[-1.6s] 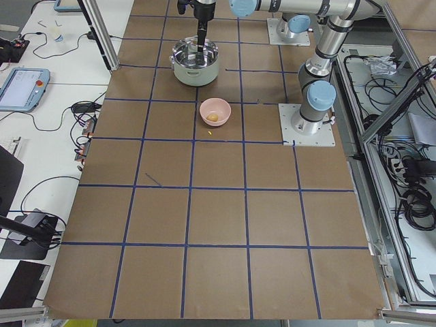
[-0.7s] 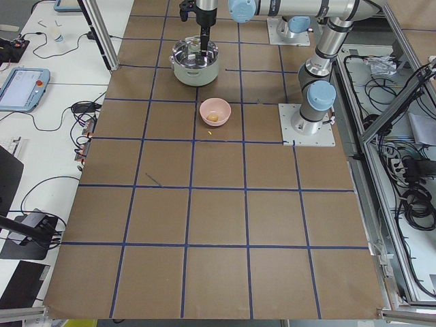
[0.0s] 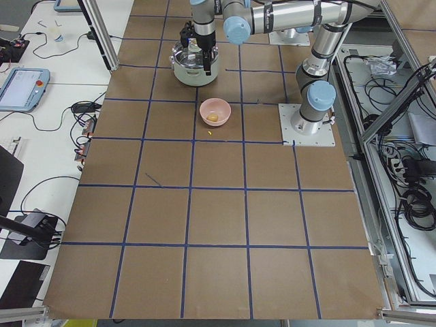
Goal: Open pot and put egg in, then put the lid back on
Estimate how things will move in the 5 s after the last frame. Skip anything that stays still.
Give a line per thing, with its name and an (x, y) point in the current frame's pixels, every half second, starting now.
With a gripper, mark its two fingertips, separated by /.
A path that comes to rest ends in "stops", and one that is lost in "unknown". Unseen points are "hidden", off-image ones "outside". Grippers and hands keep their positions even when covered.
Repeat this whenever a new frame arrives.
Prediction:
glass pot lid: (195, 51) (195, 51) (195, 51) (195, 51) (195, 51) (195, 51) (195, 51) (193, 45) (191, 33) (188, 14) (187, 3)
robot's left gripper: (209, 75)/(209, 61) (210, 96)/(210, 82) (215, 107)/(214, 93) (215, 119)/(215, 106) (215, 119)/(214, 106) (212, 120)/(212, 107) (209, 121)/(209, 108) (211, 122)/(211, 109) (212, 121)/(212, 110) stops
robot's right gripper: (194, 16)/(196, 7) (190, 34)/(194, 25) (191, 45)/(194, 35) (193, 48)/(196, 39) (194, 48)/(196, 41) (194, 48)/(196, 42) (194, 48)/(195, 43) (192, 44)/(193, 38) (189, 28)/(191, 23) (186, 8)/(188, 3) outside

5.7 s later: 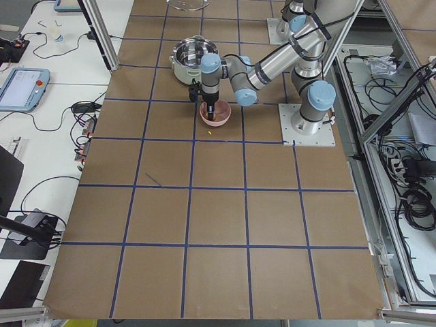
glass pot lid: (187, 1) (188, 1) (188, 1) (188, 1) (188, 1) (187, 5) (186, 12) (185, 18) (189, 33) (194, 46) (194, 49)
brown egg: (211, 116) (202, 98) (197, 76) (193, 53) (192, 60) hidden hidden hidden hidden hidden hidden
robot's left gripper: (211, 119)/(211, 112) (204, 103)/(203, 97) (197, 69)/(197, 63) (193, 56)/(193, 50) (192, 60)/(193, 53) (193, 55)/(195, 44) (208, 48)/(209, 36) (205, 50)/(206, 36) (206, 50)/(207, 37) (207, 51)/(208, 38) (210, 50)/(211, 38)
robot's right gripper: outside outside outside outside outside outside outside (184, 10)/(186, 6) (188, 29)/(191, 24) (191, 40)/(194, 36) (192, 42)/(195, 38)

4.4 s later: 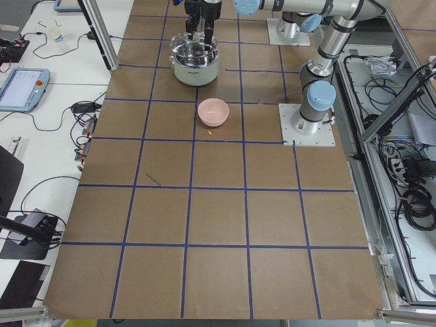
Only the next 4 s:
robot's right gripper: (191, 39)/(194, 35) (192, 42)/(195, 37) (192, 43)/(195, 39) (192, 44)/(195, 40) (192, 45)/(196, 41) (192, 45)/(195, 41) (191, 45)/(195, 39) (184, 20)/(188, 15) outside

